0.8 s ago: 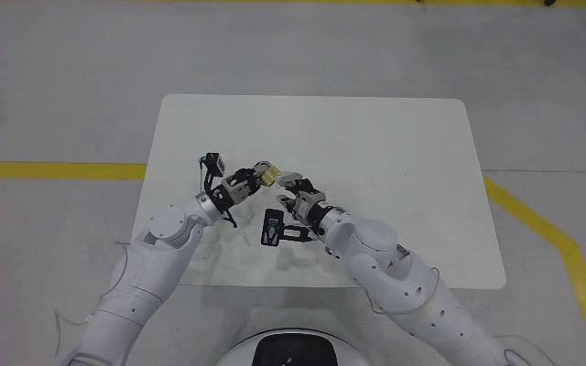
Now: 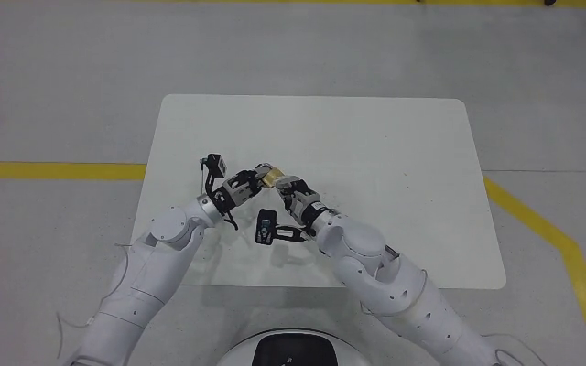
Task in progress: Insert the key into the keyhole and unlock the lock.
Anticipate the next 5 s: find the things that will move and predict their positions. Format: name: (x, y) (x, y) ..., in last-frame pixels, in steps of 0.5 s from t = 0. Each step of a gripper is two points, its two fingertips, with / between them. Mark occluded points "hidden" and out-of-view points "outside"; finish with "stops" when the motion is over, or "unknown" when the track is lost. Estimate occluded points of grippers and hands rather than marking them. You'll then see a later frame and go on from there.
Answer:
robot's right gripper: (278, 185)/(279, 179) (282, 179)/(283, 178) (283, 180)/(283, 179) (288, 181)/(288, 180) (285, 201)/(304, 161) (275, 208)/(298, 159) (278, 184)/(280, 180) (277, 183)/(277, 182) (285, 181)/(285, 181) (292, 179)/(292, 178) (284, 200)/(306, 162)

